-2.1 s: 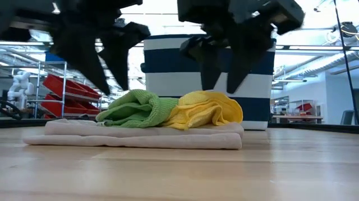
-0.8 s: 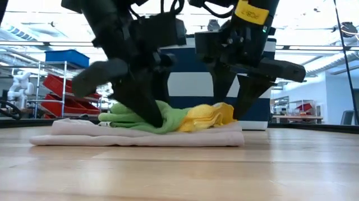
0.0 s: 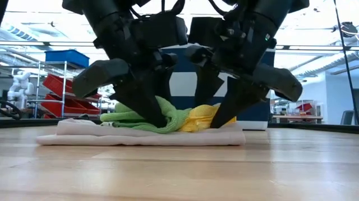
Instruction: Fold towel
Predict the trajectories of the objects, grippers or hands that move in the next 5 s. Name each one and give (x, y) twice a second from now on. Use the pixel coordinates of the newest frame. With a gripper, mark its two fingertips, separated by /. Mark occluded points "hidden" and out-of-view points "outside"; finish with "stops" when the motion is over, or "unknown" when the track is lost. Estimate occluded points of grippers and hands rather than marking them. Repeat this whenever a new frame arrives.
robot's left gripper: (174, 117)/(165, 126) (173, 119)/(165, 126) (172, 117)/(164, 125) (169, 115)/(160, 124) (176, 111)/(168, 120) (186, 106)/(182, 112) (162, 115)/(155, 121) (175, 93)/(171, 98) (190, 101)/(199, 108) (185, 125)/(195, 134) (186, 128)/(191, 134)
robot's right gripper: (212, 126)/(195, 113) (198, 129)/(184, 114) (203, 93)/(189, 84) (243, 115)/(222, 111) (236, 135)/(219, 128) (223, 150)/(208, 140) (222, 150)/(208, 139) (222, 150)/(209, 140) (222, 150)/(209, 140) (221, 150)/(208, 139) (222, 150)/(217, 146)

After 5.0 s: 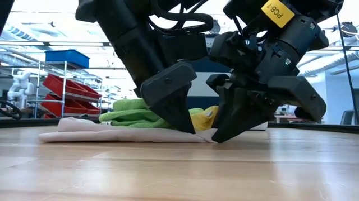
green towel: (149, 114) (148, 112) (148, 112) (147, 112) (139, 109) (126, 101) (119, 101) (118, 104) (121, 112) stops
yellow towel: (201, 118) (201, 118) (201, 117) (199, 117) (187, 114) (167, 110) (160, 109) (161, 114) (165, 122) (167, 123) (169, 123)
robot's left gripper: (186, 128)/(191, 134) (190, 113)/(195, 116) (185, 120)/(187, 123) (183, 122)/(183, 122) (160, 112)/(160, 112) (132, 97)/(132, 97) (122, 99)/(121, 99) (126, 112)/(124, 113) (119, 136)/(118, 136) stops
robot's right gripper: (222, 150)/(217, 146) (224, 151)/(223, 151) (225, 152)/(224, 151) (225, 151)/(224, 151) (225, 152)/(224, 151) (225, 152)/(224, 151) (224, 152)/(223, 152) (223, 149)/(221, 147) (221, 107)/(213, 103) (197, 99)/(194, 96) (189, 110)/(185, 106)

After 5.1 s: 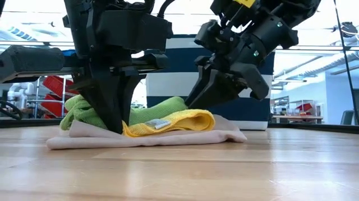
green towel: (121, 113) (121, 113) (122, 112) (133, 112) (144, 112) (155, 113) (156, 111) (155, 110) (154, 109) stops
pale pink towel: (149, 134) (150, 134) (150, 134) (153, 134) (155, 135) stops
robot's left gripper: (122, 136)/(121, 136) (124, 136)/(122, 137) (124, 136)/(123, 137) (126, 135)/(124, 136) (126, 134)/(125, 135) (122, 133)/(116, 136) (127, 109)/(115, 113) (137, 99)/(123, 104) (157, 103)/(132, 110) (155, 126)/(126, 146) (158, 109)/(127, 137)
robot's right gripper: (190, 110)/(186, 106) (188, 108)/(184, 105) (183, 100)/(182, 100) (215, 106)/(215, 106) (223, 105)/(223, 105) (253, 133)/(240, 132) (253, 98)/(234, 97) (219, 97)/(194, 92) (227, 136)/(196, 129) (222, 147)/(194, 134) (220, 156)/(194, 142)

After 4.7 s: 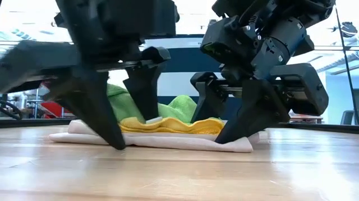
green towel: (151, 109) (151, 110) (155, 110) (156, 111) (157, 112) (161, 113) (170, 114) (177, 114) (179, 114) (180, 109) (193, 62)
yellow towel: (172, 126) (168, 126) (176, 126) (179, 126) (183, 126) (188, 125) (196, 124) (200, 123) (203, 121) (204, 117) (220, 72)
pale pink towel: (157, 137) (156, 137) (158, 137) (163, 136) (168, 135) (174, 134) (182, 133) (190, 132) (191, 131) (191, 129) (203, 95)
robot's left gripper: (155, 124)/(121, 147) (163, 100)/(137, 129) (158, 128)/(131, 150) (143, 142)/(119, 162) (144, 146)/(139, 150) (156, 143)/(155, 144) (166, 140)/(165, 141) (177, 137)/(176, 138) (178, 137)/(178, 138) (181, 133)/(181, 134) (199, 97)/(198, 98)
robot's right gripper: (222, 155)/(195, 141) (220, 157)/(195, 143) (219, 157)/(196, 144) (220, 157)/(196, 145) (223, 153)/(198, 142) (220, 128)/(198, 123) (205, 123)/(192, 115) (207, 147)/(198, 133) (215, 143)/(209, 127) (217, 141)/(217, 139) (220, 85)/(219, 84)

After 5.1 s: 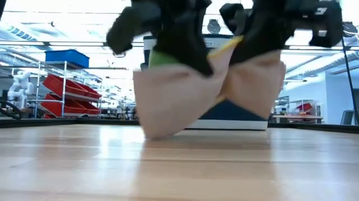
yellow towel: (223, 61) (218, 17) (212, 17) (207, 17) (204, 30) hidden hidden hidden hidden hidden hidden
pale pink towel: (206, 87) (212, 21) (207, 25) (203, 29) (199, 44) hidden hidden hidden hidden hidden hidden
robot's left gripper: (206, 80)/(206, 81) outside outside (193, 7)/(193, 7) (190, 31)/(189, 32) (191, 43)/(191, 43) (199, 53)/(197, 56) (206, 46)/(200, 53) (208, 15)/(206, 22) outside outside
robot's right gripper: (224, 66)/(223, 66) outside outside (209, 0)/outside (207, 33)/(207, 32) (212, 49)/(212, 49) (226, 60)/(221, 58) (224, 58)/(217, 55) (218, 26)/(214, 23) outside outside

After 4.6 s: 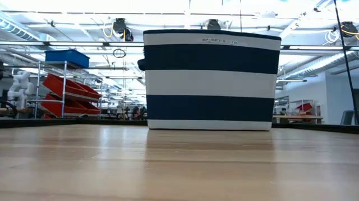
robot's left gripper: outside outside outside outside outside outside (102, 12)/(98, 7) (103, 29)/(100, 24) (103, 30)/(99, 25) (104, 35)/(100, 29) (104, 39)/(101, 34)
robot's right gripper: outside outside outside outside outside outside (303, 7)/(288, 16) (302, 20)/(286, 29) (302, 24)/(285, 32) (300, 28)/(284, 37) (306, 37)/(288, 44)

